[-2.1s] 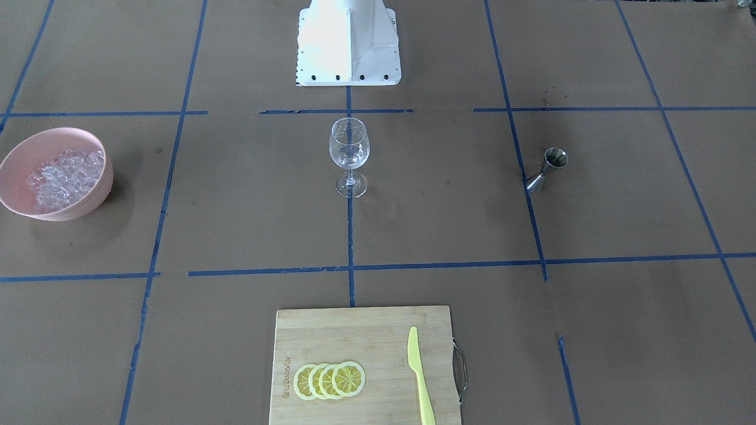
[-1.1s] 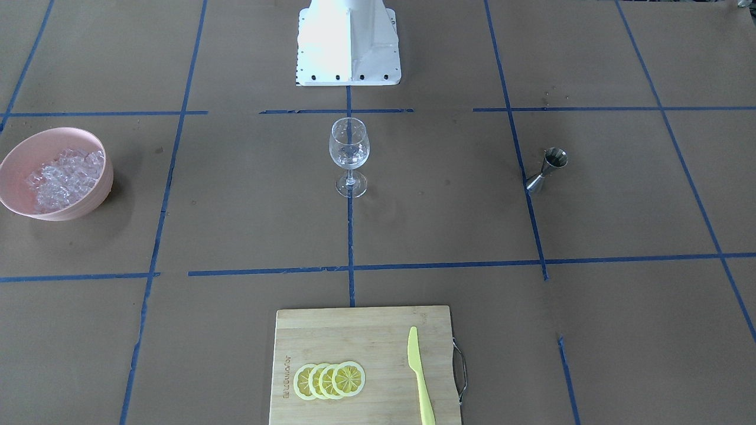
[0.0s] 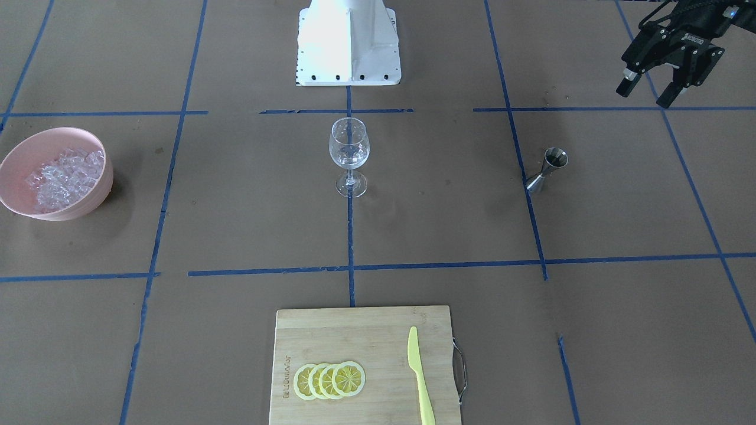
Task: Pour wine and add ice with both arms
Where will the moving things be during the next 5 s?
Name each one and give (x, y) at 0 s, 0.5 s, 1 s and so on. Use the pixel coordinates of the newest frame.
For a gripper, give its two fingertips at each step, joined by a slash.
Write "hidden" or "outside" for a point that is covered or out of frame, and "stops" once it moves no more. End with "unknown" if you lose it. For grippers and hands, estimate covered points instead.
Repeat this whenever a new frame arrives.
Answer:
robot's left gripper: (661, 106)/(623, 96) (632, 111)/(596, 105) (593, 104)/(560, 102) (572, 106)/(538, 108) (566, 129)/(529, 133) (557, 143)/(521, 148) (562, 161)/(527, 167) (568, 177)/(537, 185) (563, 182)/(540, 188) stops

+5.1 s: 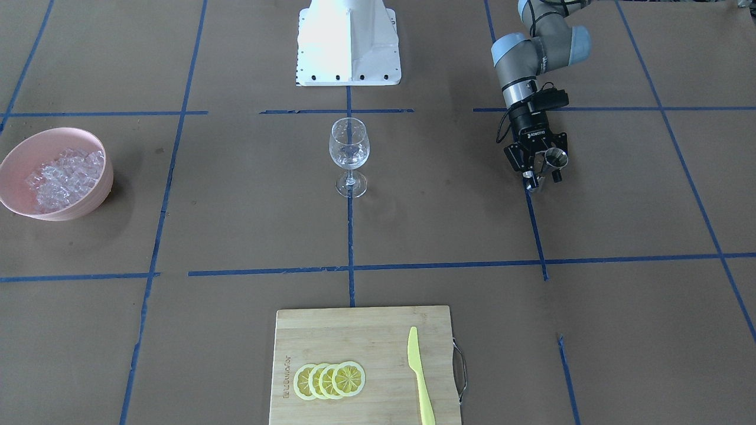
steel jigger: (547, 169) (547, 168) (547, 167) (547, 167) (552, 153) (546, 141) (522, 134) (486, 129) (449, 124) (426, 123) (408, 124)
robot's left gripper: (558, 181)/(537, 187) (553, 183)/(542, 185) (551, 182)/(543, 184) (550, 179)/(541, 181) (555, 167)/(546, 168) (546, 157)/(537, 157) (534, 153)/(522, 152) (504, 155)/(492, 155) (454, 147)/(442, 145) (423, 142)/(411, 140) (404, 143)/(393, 142)
robot's right gripper: outside outside outside outside outside outside outside outside (38, 159)/outside (49, 157)/(5, 158) (53, 156)/(8, 157)

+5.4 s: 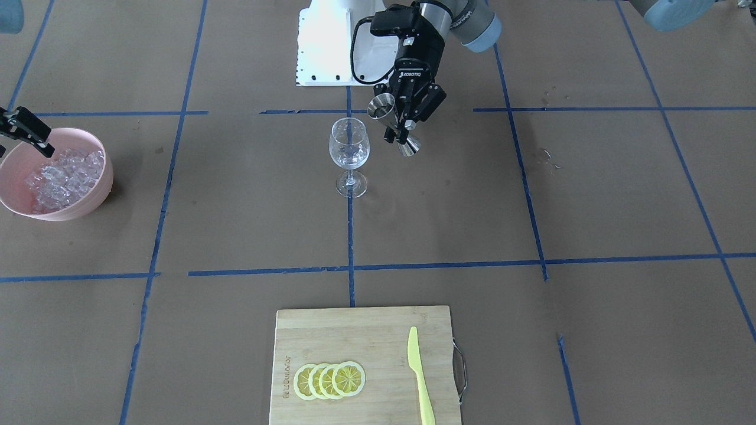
steel jigger: (393, 124) (382, 125) (375, 126) (378, 125) (382, 123) (388, 122) (390, 120) (388, 117) (387, 113) (421, 116) (471, 122)
robot's left gripper: (400, 143)/(390, 142) (386, 143)/(378, 143) (384, 143)/(377, 144) (388, 140)/(383, 142) (390, 138)/(385, 140) (394, 136)/(392, 139) (399, 134)/(398, 138) (395, 131)/(395, 134) (393, 127)/(392, 131) (399, 127)/(398, 131) (452, 136)/(449, 140)

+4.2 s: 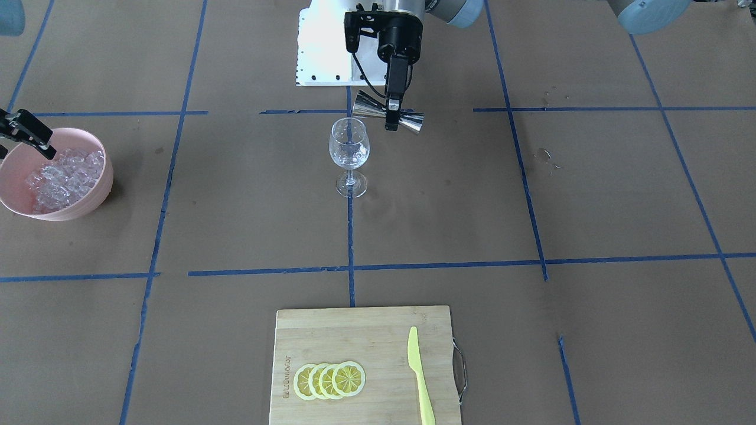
steel jigger: (386, 112) (437, 118) (487, 124) (520, 128) (537, 132) (546, 135) (553, 139) (560, 142) (568, 143) stops
robot's left gripper: (392, 126)/(392, 130) (411, 130)/(409, 134) (476, 138)/(472, 142) (550, 140)/(545, 144) (554, 144)/(545, 148) (540, 152)/(529, 152) (543, 158)/(533, 157) (564, 159)/(554, 158) stops
robot's right gripper: (56, 157)/(12, 157) (56, 157)/(11, 157) (55, 158)/(11, 158) (55, 158)/(10, 158) (55, 158)/(11, 158) (55, 158)/(10, 159) (54, 159)/(9, 159) (60, 163)/(15, 163) (72, 168)/(28, 168) (73, 171)/(37, 171) (72, 169)/(40, 169)

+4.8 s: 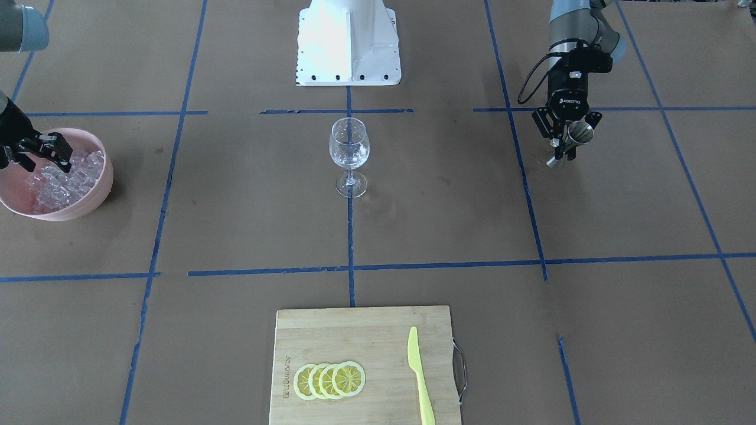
steel jigger: (569, 143) (568, 143) (566, 144) (564, 146) (562, 155) (560, 164) (560, 164) (557, 165) (553, 166) stops
clear ice cube: (52, 174) (45, 173) (38, 172) (31, 169) (25, 158) (18, 148) (27, 144) (69, 145) (115, 146) (157, 146) (184, 142)
robot's left gripper: (571, 159)/(561, 159) (570, 160)/(560, 159) (568, 160)/(558, 159) (562, 161)/(553, 160) (554, 176)/(545, 175) (560, 179)/(551, 178) (559, 179)/(550, 179) (558, 179)/(549, 179) (556, 180)/(547, 180) (558, 180)/(542, 180) (562, 179)/(534, 177)
robot's right gripper: (72, 170)/(39, 170) (68, 170)/(48, 170) (61, 171)/(48, 171) (50, 168)/(36, 168) (45, 155)/(31, 156) (44, 145)/(31, 147) (65, 142)/(52, 145) (113, 139)/(101, 143) (155, 140)/(143, 144) (177, 141)/(165, 145) (206, 136)/(194, 141)

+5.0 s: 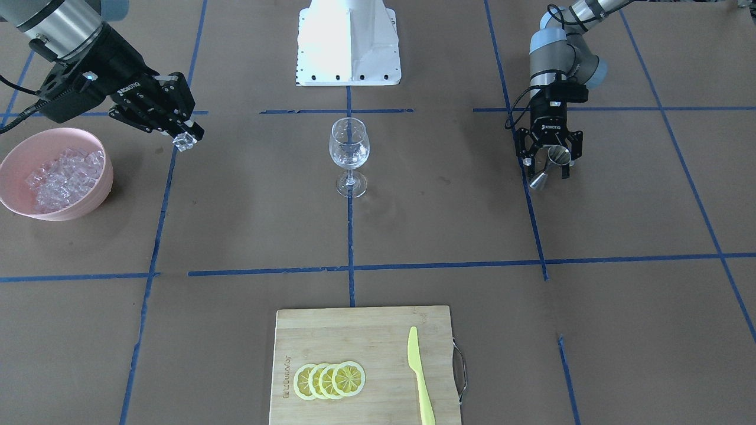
clear ice cube: (183, 142) (223, 137) (264, 133) (296, 129) (321, 125) (336, 124) (343, 126) (350, 129) (350, 143) (350, 155) (350, 155)
robot's left gripper: (562, 179)/(535, 178) (561, 174)/(522, 170) (579, 163)/(540, 158) (583, 143)/(545, 134) (565, 123)/(531, 109) (560, 101)/(527, 84) (557, 97)/(524, 79) (556, 96)/(523, 78) (554, 92)/(521, 73) (558, 93)/(523, 74) (600, 102)/(561, 79)
robot's right gripper: (205, 136)/(193, 141) (243, 133)/(231, 137) (282, 127)/(269, 132) (316, 125)/(303, 129) (335, 119)/(323, 123) (354, 120)/(342, 124) (358, 116)/(346, 120) (364, 111)/(346, 117) (367, 103)/(325, 119) (321, 122)/(275, 131) (244, 157)/(194, 160)

